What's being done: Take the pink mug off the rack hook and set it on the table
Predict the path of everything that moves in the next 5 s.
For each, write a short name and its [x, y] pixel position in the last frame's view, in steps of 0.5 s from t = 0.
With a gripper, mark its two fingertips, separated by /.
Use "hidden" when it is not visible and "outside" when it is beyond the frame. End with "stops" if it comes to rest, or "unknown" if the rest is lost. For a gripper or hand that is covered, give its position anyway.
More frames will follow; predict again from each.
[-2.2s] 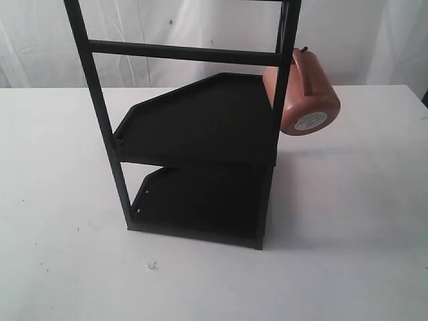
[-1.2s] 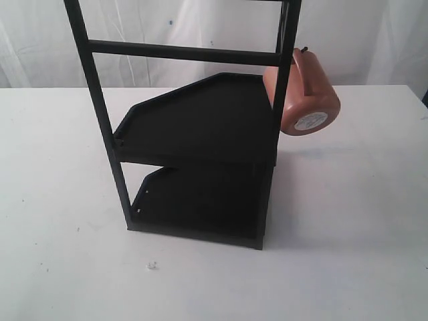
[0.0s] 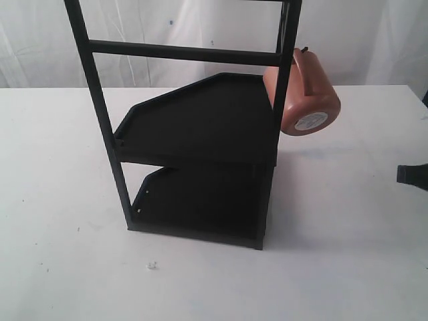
pink mug: [302, 93] [302, 93] [302, 93] [301, 93] [300, 93] [300, 93] [300, 92] [303, 89] [306, 84] [319, 86] [328, 87]
robot's right gripper: outside [371, 98]/[371, 98] [319, 54]/[333, 50] [278, 50]/[301, 45] [284, 50]/[308, 44] [278, 59]/[301, 55] [276, 67]/[290, 65] [278, 71]/[284, 70] [280, 63]/[286, 62] [290, 67]/[296, 65] [297, 64]/[303, 63]

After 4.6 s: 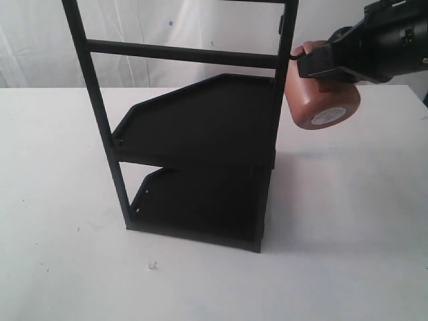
pink mug: [321, 86] [329, 87] [356, 99] [391, 118] [395, 108] [352, 97] [329, 132] [310, 159] stops
robot's right gripper: [291, 66]/[297, 64] [299, 66]/[305, 64] [326, 77]/[333, 75] [361, 97]/[369, 96] [360, 90]/[369, 89] [315, 86]/[322, 84] [291, 128]/[297, 125] [286, 162]/[291, 159] [283, 164]/[288, 161] [275, 170]/[294, 159] [284, 173]/[306, 166]

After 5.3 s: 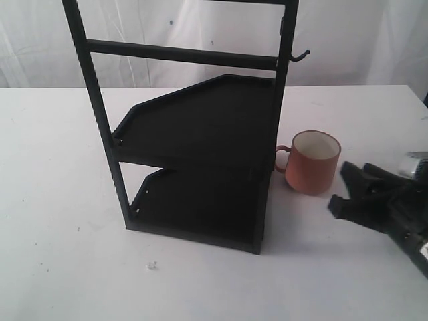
robot's right gripper: [350, 162]/[371, 163] [405, 198]/[415, 198] outside outside outside outside outside outside stops

